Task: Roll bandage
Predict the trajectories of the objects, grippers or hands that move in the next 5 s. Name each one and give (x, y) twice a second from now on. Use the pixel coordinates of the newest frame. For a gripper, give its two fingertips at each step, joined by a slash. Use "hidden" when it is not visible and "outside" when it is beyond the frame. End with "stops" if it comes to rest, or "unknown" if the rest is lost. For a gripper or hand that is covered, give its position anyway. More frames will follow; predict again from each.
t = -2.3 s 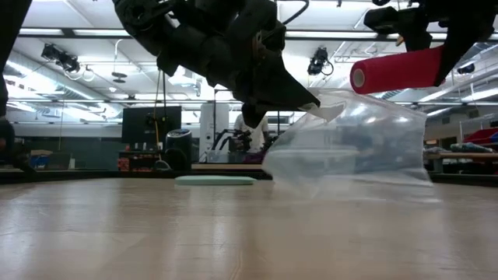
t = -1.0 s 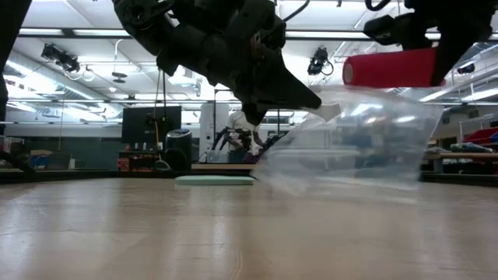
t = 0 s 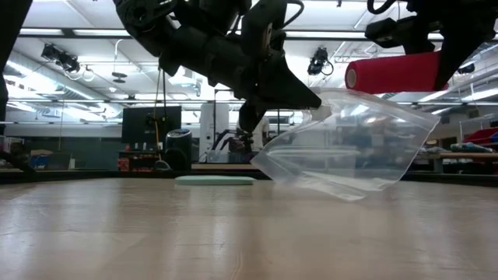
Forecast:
red bandage roll: (397, 73) (395, 72) (395, 101) (386, 97) (373, 101) (367, 100) (361, 104) (353, 97) (358, 88) (363, 78) (364, 67)
clear zip bag: (347, 144) (349, 143) (313, 140) (312, 140) (319, 142) (318, 134) (309, 118) (308, 114) (320, 102) (331, 94) (339, 95)
robot's left gripper: (320, 104)/(320, 104) (320, 104)/(320, 104) (323, 98)/(323, 98) (321, 101)/(321, 101) (323, 96)/(323, 96) (323, 95)/(323, 95) (330, 69)/(330, 69) (327, 77)/(327, 77) (331, 75)/(331, 75) (341, 48)/(341, 48) (344, 60)/(344, 60)
robot's right gripper: (434, 90)/(416, 91) (430, 90)/(412, 90) (428, 111)/(411, 110) (419, 111)/(402, 110) (402, 115)/(388, 114) (406, 112)/(391, 112) (409, 117)/(393, 117) (396, 111)/(382, 111) (400, 107)/(387, 106) (382, 66)/(370, 65) (392, 74)/(376, 72)

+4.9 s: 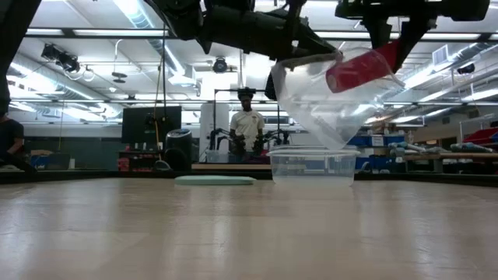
red bandage roll: (363, 67) (367, 67) (372, 67) (379, 67) (386, 67) (385, 71) (379, 77) (373, 83) (381, 81) (389, 63) (380, 68)
clear zip bag: (337, 95) (345, 93) (353, 90) (363, 85) (373, 79) (373, 80) (367, 85) (360, 90) (363, 89) (373, 73) (364, 76)
robot's left gripper: (342, 54)/(342, 54) (349, 57)/(349, 57) (351, 47)/(351, 47) (352, 37)/(352, 37) (354, 32)/(354, 32) (356, 22)/(356, 22) (358, 16)/(358, 16) (352, 36)/(352, 36) (353, 35)/(353, 35) (354, 21)/(354, 21) (348, 25)/(348, 25)
robot's right gripper: (392, 73)/(379, 71) (389, 72)/(370, 67) (396, 71)/(366, 63) (378, 49)/(351, 34) (417, 18)/(398, 18) (423, 26)/(407, 34) (421, 58)/(408, 61) (444, 56)/(443, 57) (427, 44)/(407, 58) (419, 55)/(405, 64) (438, 57)/(437, 58)

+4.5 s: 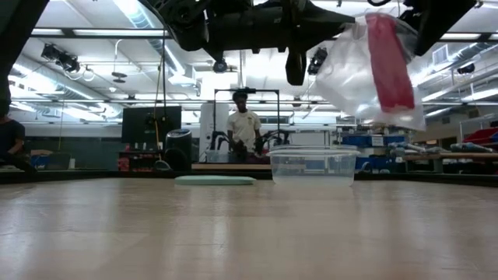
red bandage roll: (389, 63) (380, 68) (376, 70) (382, 70) (388, 77) (394, 80) (396, 86) (379, 114) (375, 122) (380, 117) (377, 112)
clear zip bag: (373, 73) (364, 76) (361, 76) (365, 76) (371, 81) (376, 82) (378, 83) (364, 109) (363, 115) (367, 111) (364, 105)
robot's left gripper: (354, 21)/(354, 21) (348, 25)/(348, 25) (345, 31)/(345, 31) (346, 25)/(346, 25) (341, 41)/(341, 41) (339, 46)/(339, 46) (340, 43)/(340, 43) (341, 49)/(341, 49) (344, 66)/(344, 66) (354, 55)/(354, 55) (355, 52)/(355, 52)
robot's right gripper: (419, 55)/(405, 64) (438, 57)/(437, 58) (424, 55)/(415, 61) (408, 61)/(407, 61) (421, 64)/(421, 64) (424, 51)/(424, 51) (428, 55)/(428, 55) (423, 47)/(418, 51) (345, 15)/(337, 25) (341, 35)/(334, 44) (347, 46)/(340, 55)

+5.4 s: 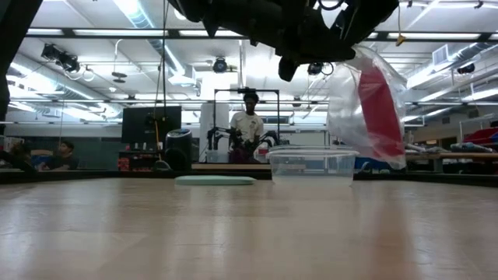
red bandage roll: (380, 114) (386, 112) (381, 107) (373, 103) (359, 98) (356, 96) (356, 96) (343, 100) (343, 100) (346, 102) (351, 106)
clear zip bag: (366, 107) (371, 108) (368, 103) (364, 98) (351, 92) (347, 90) (348, 91) (338, 93) (335, 93) (338, 94) (342, 96)
robot's left gripper: (354, 55)/(354, 55) (352, 58)/(352, 58) (348, 49)/(348, 49) (341, 45)/(341, 45) (329, 39)/(329, 39) (324, 39)/(324, 39) (323, 41)/(323, 41) (322, 42)/(322, 42) (321, 43)/(321, 43) (322, 43)/(322, 43) (315, 52)/(321, 45)
robot's right gripper: (346, 47)/(341, 53) (354, 54)/(353, 55) (370, 50)/(369, 51) (379, 53)/(378, 54) (391, 58)/(390, 59) (402, 62)/(402, 63) (411, 64)/(410, 65) (410, 62)/(402, 69) (354, 43)/(345, 53) (352, 61)/(351, 62) (352, 67)/(352, 67)

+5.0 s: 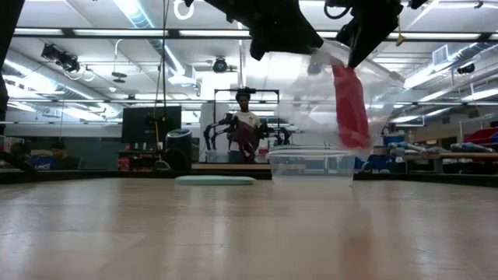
red bandage roll: (351, 106) (344, 93) (316, 92) (307, 109) (300, 102) (308, 123) (313, 139) (317, 151) (317, 160) (314, 166) (310, 171)
clear zip bag: (342, 96) (337, 87) (311, 84) (301, 103) (296, 96) (305, 115) (312, 132) (318, 146) (320, 156) (317, 160) (314, 163)
robot's left gripper: (315, 52)/(321, 45) (315, 45)/(324, 38) (304, 70)/(316, 63) (278, 99)/(289, 91) (276, 102)/(287, 94) (271, 105)/(282, 98) (272, 101)/(283, 93) (275, 93)/(285, 83) (272, 80)/(281, 69) stops
robot's right gripper: (352, 67)/(352, 67) (335, 59)/(335, 59) (322, 63)/(322, 63) (312, 82)/(312, 82) (310, 78)/(310, 78) (315, 90)/(315, 90) (321, 107)/(320, 108) (329, 105)/(330, 109) (320, 127)/(318, 125) (326, 169)/(320, 166) (320, 140)/(318, 140)

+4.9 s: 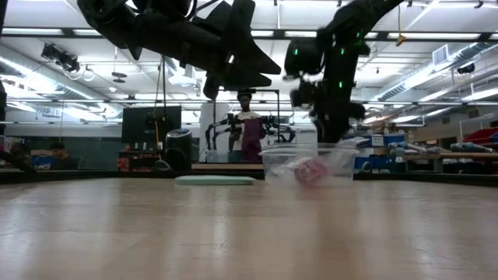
red bandage roll: (310, 171) (310, 172) (310, 172) (310, 172) (310, 172) (310, 172) (310, 172) (310, 172) (309, 172) (301, 173) (297, 173)
robot's left gripper: (271, 82)/(281, 72) (276, 62)/(285, 51) (279, 64)/(287, 50) (277, 78)/(285, 63) (276, 74)/(285, 57) (272, 80)/(281, 67) (219, 95)/(226, 83) (190, 114)/(197, 106) (191, 110)/(200, 101) (193, 108)/(201, 99) (194, 107)/(202, 97)
robot's right gripper: (325, 158)/(322, 156) (313, 81)/(313, 85) (310, 79)/(310, 83) (288, 75)/(288, 79) (270, 57)/(270, 61) (298, 106)/(296, 110) (308, 119)/(305, 123) (320, 122)/(320, 124) (318, 162)/(318, 163) (321, 174)/(319, 177) (321, 133)/(320, 136)

